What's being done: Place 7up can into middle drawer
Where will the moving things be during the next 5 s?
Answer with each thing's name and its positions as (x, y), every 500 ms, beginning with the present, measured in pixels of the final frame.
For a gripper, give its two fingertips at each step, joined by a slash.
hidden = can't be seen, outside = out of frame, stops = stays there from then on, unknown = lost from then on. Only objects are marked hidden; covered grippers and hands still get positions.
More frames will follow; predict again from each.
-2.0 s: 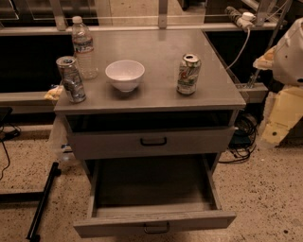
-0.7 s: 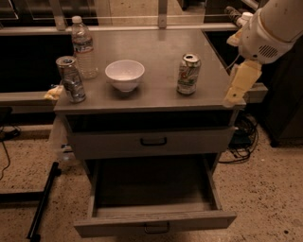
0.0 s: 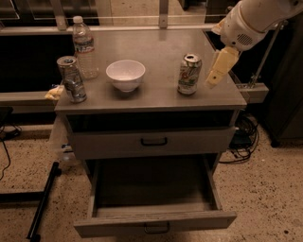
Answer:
silver and green 7up can: (189, 74) (189, 74) (189, 74) (189, 74) (189, 73) (189, 73) (190, 74) (196, 80) (207, 90) (220, 102) (219, 113)
robot gripper with yellow fingers: (209, 86)/(207, 74) (194, 83)/(194, 70) (185, 81)/(186, 68) (180, 81)/(182, 68) (180, 83)/(182, 69) (180, 85)/(181, 70) (182, 84)/(185, 71) (190, 90)/(192, 76) (202, 101)/(202, 85) (215, 115)/(213, 95) (215, 126)/(214, 104)

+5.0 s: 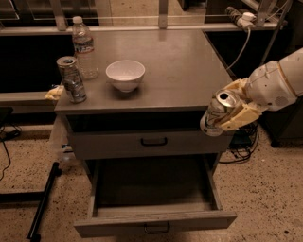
silver and green 7up can: (219, 113) (217, 143) (215, 170) (214, 172) (215, 179) (207, 184) (202, 185) (198, 183) (195, 181) (190, 184) (185, 187)
robot gripper with yellow fingers: (215, 126)/(214, 104) (215, 157)/(211, 135) (214, 183)/(208, 164) (212, 184)/(208, 165) (213, 191)/(209, 173) (205, 196)/(201, 178) (200, 197)/(196, 180) (196, 195)/(193, 177) (192, 192)/(189, 175) (187, 195)/(185, 178) (183, 197)/(181, 181)

